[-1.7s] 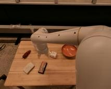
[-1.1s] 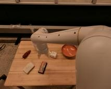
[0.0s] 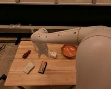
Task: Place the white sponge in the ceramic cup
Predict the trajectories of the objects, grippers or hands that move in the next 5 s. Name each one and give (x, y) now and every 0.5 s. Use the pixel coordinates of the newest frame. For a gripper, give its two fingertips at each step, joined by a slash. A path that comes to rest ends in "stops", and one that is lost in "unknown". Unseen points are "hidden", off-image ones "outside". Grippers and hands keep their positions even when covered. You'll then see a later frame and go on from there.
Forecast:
robot's right gripper: (39, 58)/(50, 57) (39, 58)/(50, 57) (39, 58)/(50, 57) (39, 58)/(50, 57) (39, 58)/(50, 57) (39, 58)/(50, 57) (39, 58)/(50, 57) (37, 63)/(47, 60) (30, 65)/(40, 63) (26, 64)/(36, 63) (26, 64)/(36, 64)

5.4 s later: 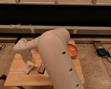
white sponge: (29, 68) (29, 68) (29, 68) (29, 68) (29, 68) (29, 68) (28, 68) (28, 68) (25, 65) (24, 60) (23, 53)
robot's right gripper: (26, 64)/(36, 63) (25, 63)/(35, 63) (25, 66)/(35, 65) (24, 67)/(34, 66) (24, 67)/(34, 66) (25, 67)/(33, 66) (30, 67)/(31, 67) (29, 66)/(30, 66) (27, 63)/(28, 63) (24, 58)/(24, 57) (23, 51)/(24, 51)

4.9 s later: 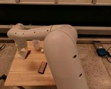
white sponge: (23, 54) (24, 50) (25, 47) (26, 47) (28, 42) (31, 39) (33, 39) (34, 39) (34, 40) (35, 41) (35, 41)
robot's right gripper: (23, 52)/(24, 52) (25, 46)/(26, 45) (25, 46)/(26, 45) (25, 46)/(26, 46) (26, 42)/(27, 42) (28, 37)/(28, 37) (31, 37)/(31, 37) (31, 37)/(32, 37) (32, 38)/(32, 38) (32, 40)/(35, 38) (28, 42)/(37, 37)

